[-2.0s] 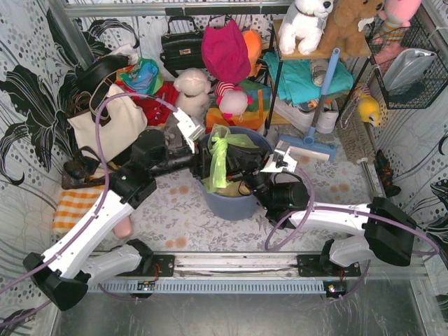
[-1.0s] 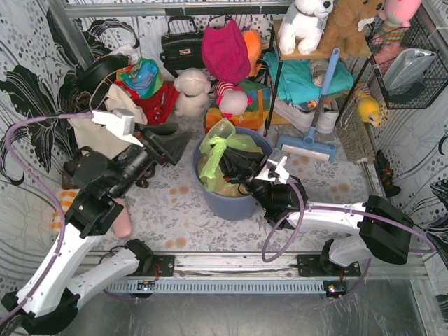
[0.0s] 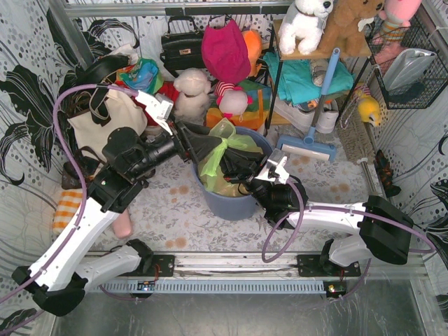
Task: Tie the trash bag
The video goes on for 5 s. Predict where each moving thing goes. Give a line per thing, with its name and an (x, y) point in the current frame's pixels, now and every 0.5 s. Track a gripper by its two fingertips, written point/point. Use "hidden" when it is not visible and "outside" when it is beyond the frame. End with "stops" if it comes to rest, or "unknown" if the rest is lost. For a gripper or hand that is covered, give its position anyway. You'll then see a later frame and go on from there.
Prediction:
robot's left gripper: (210, 129)/(221, 138) (215, 139)/(220, 145) (218, 148)/(220, 151) (216, 156)/(221, 163) (220, 156)/(226, 165) (217, 159)/(224, 168) (203, 147)/(210, 158) (206, 129)/(214, 136) (211, 132)/(217, 137) (214, 134)/(216, 135) (216, 134)/(216, 134)

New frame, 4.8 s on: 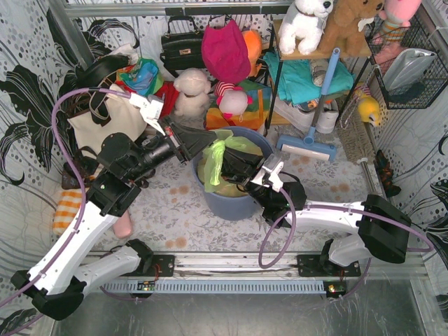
robot's left gripper: (216, 135)/(216, 135) (217, 132)/(217, 132) (220, 129)/(220, 129) (223, 131)/(223, 131) (223, 131)/(223, 131) (216, 120)/(216, 120) (200, 111)/(200, 111) (223, 113)/(223, 113) (228, 113)/(228, 113) (229, 114)/(229, 114) (230, 106)/(230, 106)
robot's right gripper: (211, 141)/(211, 141) (230, 149)/(234, 144) (225, 176)/(239, 152) (217, 167)/(222, 152) (214, 164)/(214, 164) (244, 150)/(244, 150) (270, 147)/(270, 147) (234, 174)/(248, 151) (220, 165)/(230, 147) (213, 150)/(219, 141) (219, 136)/(219, 136)

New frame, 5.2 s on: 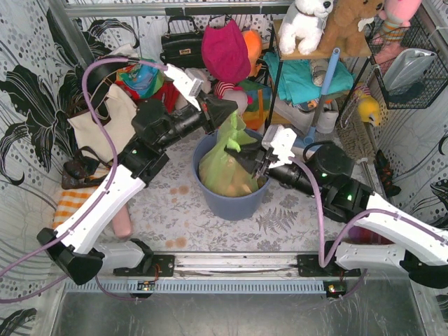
green plastic trash bag: (231, 158) (231, 160) (230, 162) (232, 164) (232, 169) (233, 172) (236, 173) stops
robot's left gripper: (234, 102)/(234, 102) (235, 96)/(235, 96) (238, 102)/(238, 102) (237, 81)/(237, 81) (236, 90)/(236, 90) (231, 85)/(236, 87) (234, 124)/(244, 127) (236, 137)/(247, 140) (248, 137)/(251, 138) (254, 121)/(255, 121) (254, 124)/(255, 124)
robot's right gripper: (225, 148)/(225, 148) (220, 180)/(220, 180) (225, 201)/(225, 201) (227, 186)/(227, 186) (225, 195)/(225, 195) (230, 201)/(232, 190) (257, 184)/(267, 170) (267, 171)/(281, 161) (264, 176)/(277, 165) (260, 183)/(273, 169) (243, 190)/(257, 178)

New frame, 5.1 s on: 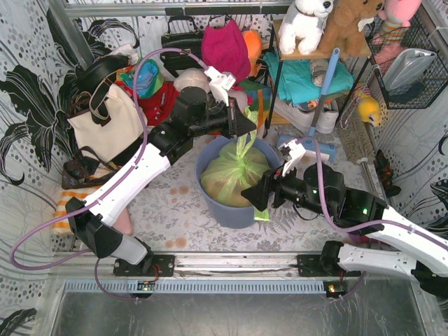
green plastic trash bag: (237, 171) (236, 171) (235, 169) (233, 161) (234, 163) (232, 159) (235, 164) (233, 164) (235, 170) (238, 174) (239, 175)
robot's left gripper: (254, 124)/(255, 124) (253, 123)/(254, 124) (251, 123)/(252, 123) (243, 96)/(243, 96) (246, 112)/(246, 112) (247, 103)/(247, 103) (247, 112)/(247, 112) (245, 110)/(245, 110) (229, 99)/(238, 98) (206, 79)/(219, 79) (181, 105)/(199, 104)
robot's right gripper: (243, 192)/(257, 182) (245, 202)/(254, 196) (244, 200)/(244, 200) (225, 194)/(225, 194) (225, 214)/(225, 214) (224, 208)/(224, 208) (224, 210)/(224, 210) (225, 214)/(225, 214) (234, 242)/(226, 223) (235, 201)/(239, 179) (239, 163)/(259, 147)

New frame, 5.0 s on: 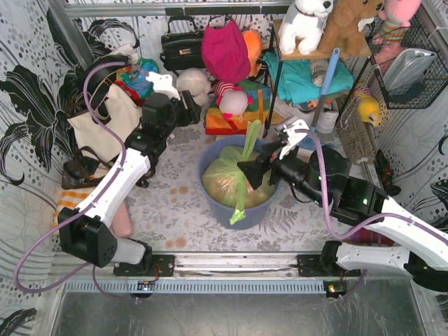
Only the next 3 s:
robot's left gripper: (181, 106)/(198, 105) (146, 146)/(169, 139) (135, 168)/(157, 161) (141, 161)/(163, 157) stops
robot's right gripper: (239, 162)/(260, 146) (298, 124)/(326, 125) (321, 168)/(344, 173) (316, 159)/(340, 163) (311, 164)/(335, 165) stops

